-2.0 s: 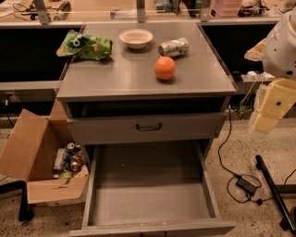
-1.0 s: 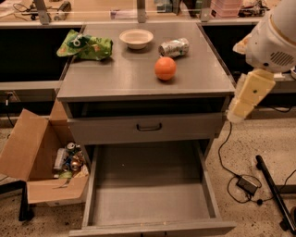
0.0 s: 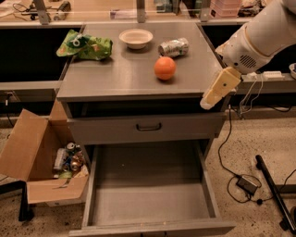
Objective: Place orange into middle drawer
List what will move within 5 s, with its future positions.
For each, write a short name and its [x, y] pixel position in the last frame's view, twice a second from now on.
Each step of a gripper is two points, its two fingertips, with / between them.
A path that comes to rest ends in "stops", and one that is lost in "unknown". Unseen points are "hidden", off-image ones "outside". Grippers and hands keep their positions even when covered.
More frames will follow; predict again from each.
orange: [165, 68] [165, 68] [165, 68] [165, 68] [165, 68] [165, 68] [165, 68] [164, 66] [162, 63] [159, 56] [155, 59]
robot gripper: [205, 106]/[216, 50] [198, 99]/[209, 47] [191, 92]/[202, 46] [183, 86]/[195, 46] [175, 80]/[187, 46] [169, 79]/[179, 50] [162, 78]/[172, 54] [159, 74]/[161, 58] [158, 73]/[160, 56] [155, 68]/[155, 48] [151, 72]/[151, 50]

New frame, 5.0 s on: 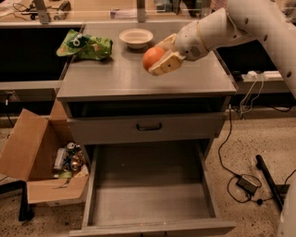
orange: [155, 59] [154, 76] [149, 106] [152, 121] [155, 137] [158, 150] [161, 157] [163, 163] [164, 175] [164, 182] [164, 185]
robot gripper: [151, 72]/[151, 50] [152, 89]/[150, 65] [150, 120]/[144, 92] [152, 135]/[147, 108] [155, 150]/[150, 124] [157, 163]/[153, 137] [159, 170]/[156, 146] [160, 175]/[159, 152] [162, 185]/[161, 165] [162, 192]/[161, 174] [162, 195]/[162, 178]

